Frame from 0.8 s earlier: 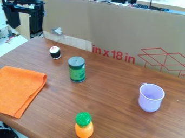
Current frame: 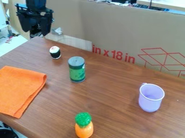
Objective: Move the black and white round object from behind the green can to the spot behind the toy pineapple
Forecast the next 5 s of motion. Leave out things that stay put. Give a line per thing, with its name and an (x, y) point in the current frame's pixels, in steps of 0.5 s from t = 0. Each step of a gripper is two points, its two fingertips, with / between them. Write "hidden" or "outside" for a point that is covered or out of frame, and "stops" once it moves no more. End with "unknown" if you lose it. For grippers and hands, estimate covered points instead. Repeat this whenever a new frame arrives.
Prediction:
black and white toy sushi roll: (55, 53) (55, 53) (55, 53) (55, 53) (55, 53) (50, 43) (42, 26) (50, 37) (60, 70) (64, 95) (65, 99)
black robot gripper: (26, 31)/(45, 35) (38, 39)/(54, 42) (41, 44)/(55, 47) (42, 48)/(56, 52) (45, 52)/(59, 55) (42, 45)/(55, 48) (34, 30)/(45, 33) (41, 40)/(53, 44) (52, 72)/(63, 77) (56, 96)/(67, 102) (57, 99)/(70, 105)

